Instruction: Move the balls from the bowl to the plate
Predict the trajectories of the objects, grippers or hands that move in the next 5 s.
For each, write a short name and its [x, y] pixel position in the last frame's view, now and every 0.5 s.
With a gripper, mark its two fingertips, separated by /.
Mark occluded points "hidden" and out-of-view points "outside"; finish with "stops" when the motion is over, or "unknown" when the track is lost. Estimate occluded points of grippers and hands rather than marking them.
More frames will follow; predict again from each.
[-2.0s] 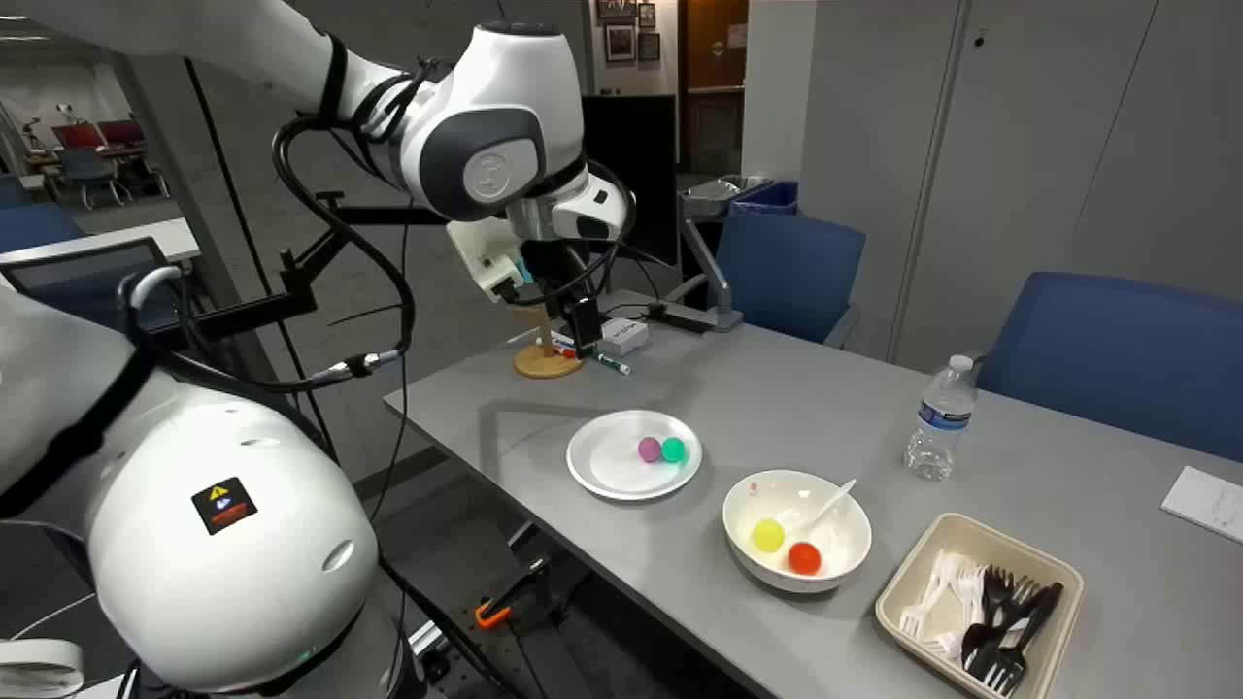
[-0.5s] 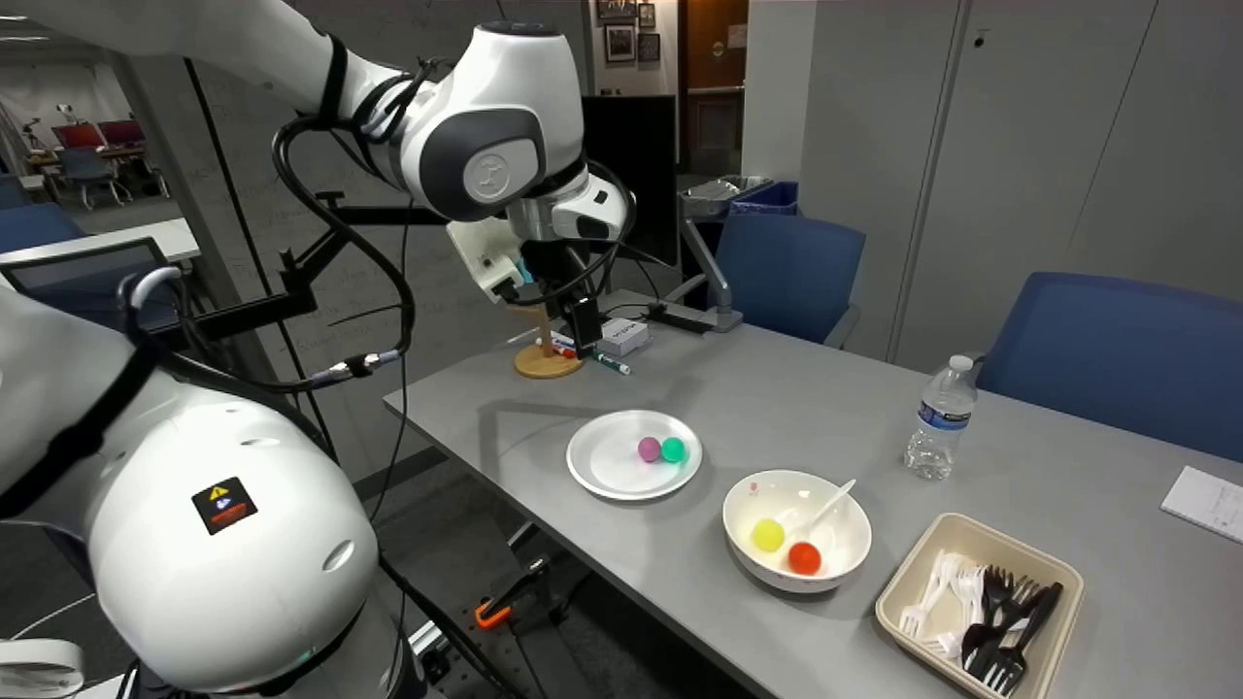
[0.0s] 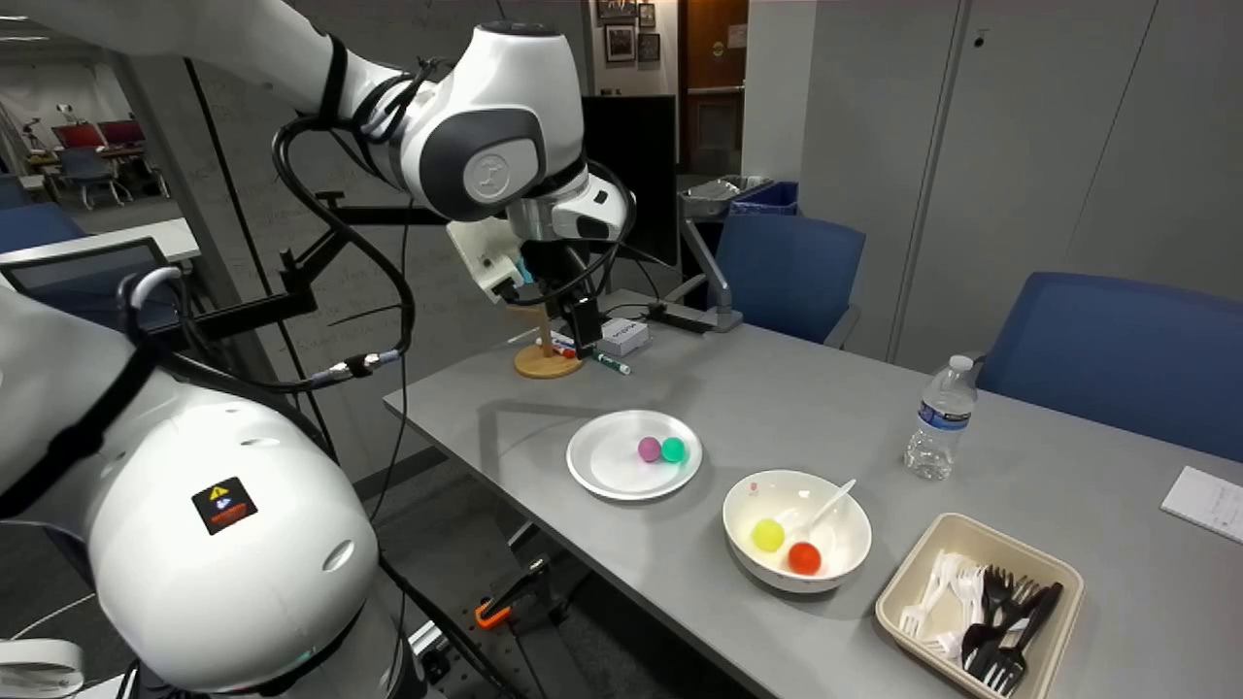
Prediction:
gripper: [585, 353]/[557, 315] [593, 363]/[565, 326] [660, 391]/[626, 356] [695, 404]/[658, 368] [700, 411]/[662, 376] [780, 458]/[730, 418] [795, 496]/[745, 452] [792, 508]/[742, 464] [793, 538]/[738, 495] [814, 548]/[756, 505] [813, 557]/[755, 514]

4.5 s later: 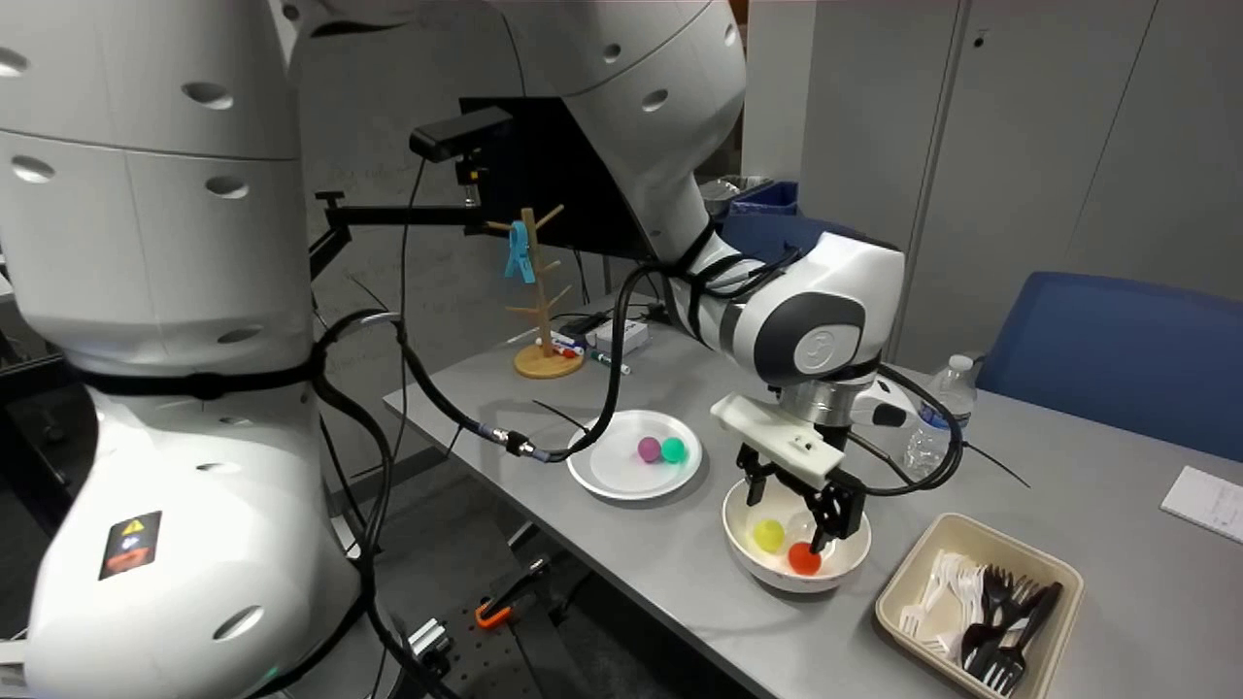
red ball: [804, 557] [804, 557] [804, 557] [804, 557] [804, 557] [804, 557] [802, 557] [793, 554] [802, 532] [783, 467] [741, 446]
gripper: [814, 549]/[756, 506] [814, 557]/[755, 514] [815, 556]/[756, 514] [831, 553]/[762, 523] [834, 549]/[763, 530] [829, 552]/[761, 538] [818, 554]/[764, 546] [803, 555]/[775, 552] [815, 531]/[788, 532] [797, 459]/[772, 464] [752, 438]/[727, 440]

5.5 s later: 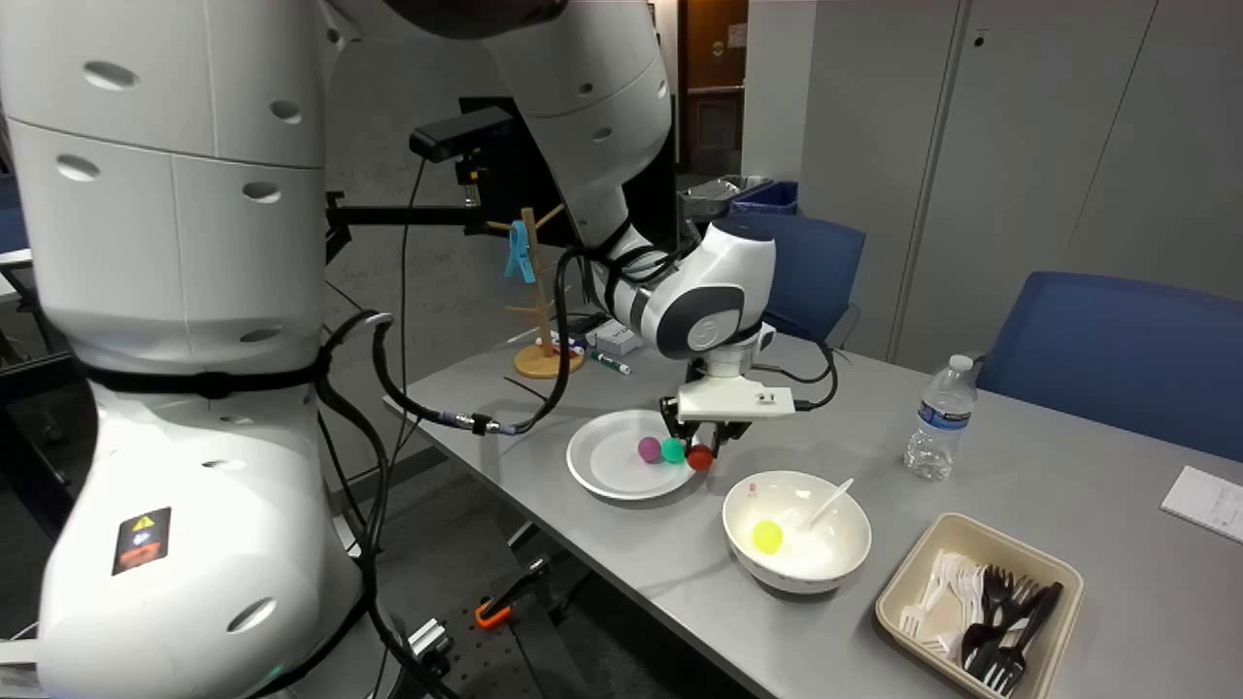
red ball: [699, 458] [670, 460] [660, 464] [671, 462] stops
gripper: [712, 453]/[689, 453] [681, 455]/[659, 455] [684, 449]/[644, 450] [716, 432]/[660, 436] [781, 436]/[718, 443] [831, 467]/[761, 473] [851, 502]/[777, 496] [845, 518]/[777, 501] [820, 542]/[760, 517] [812, 558]/[756, 531] [799, 564]/[772, 550]

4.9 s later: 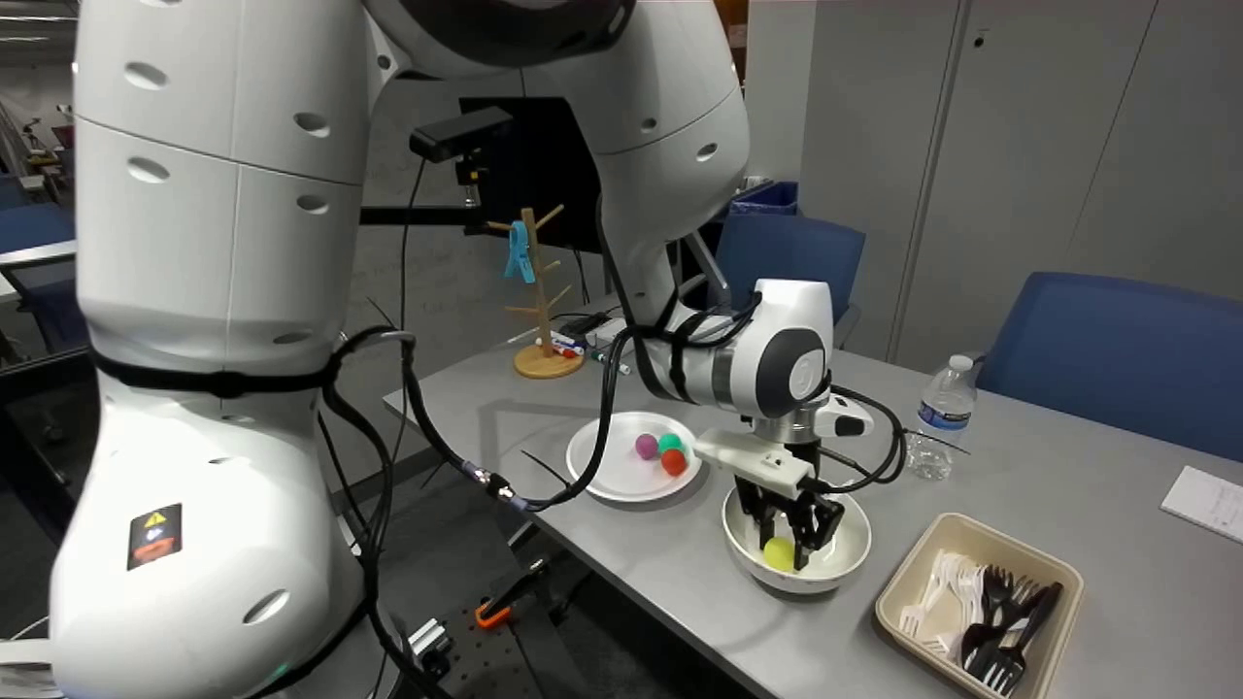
yellow ball: [779, 555] [785, 531] [781, 484] [744, 436] [677, 446] [653, 446] [630, 464] [602, 470] [635, 476] [630, 459] [634, 462]
gripper: [800, 565]/[767, 547] [805, 560]/[779, 546] [803, 485]/[776, 480] [764, 429]/[739, 428] [686, 450]/[664, 445] [665, 449]/[642, 443] [673, 460]/[632, 448] [677, 467]/[624, 451] [696, 435]/[640, 425] [715, 390]/[656, 386] [714, 371]/[653, 370]

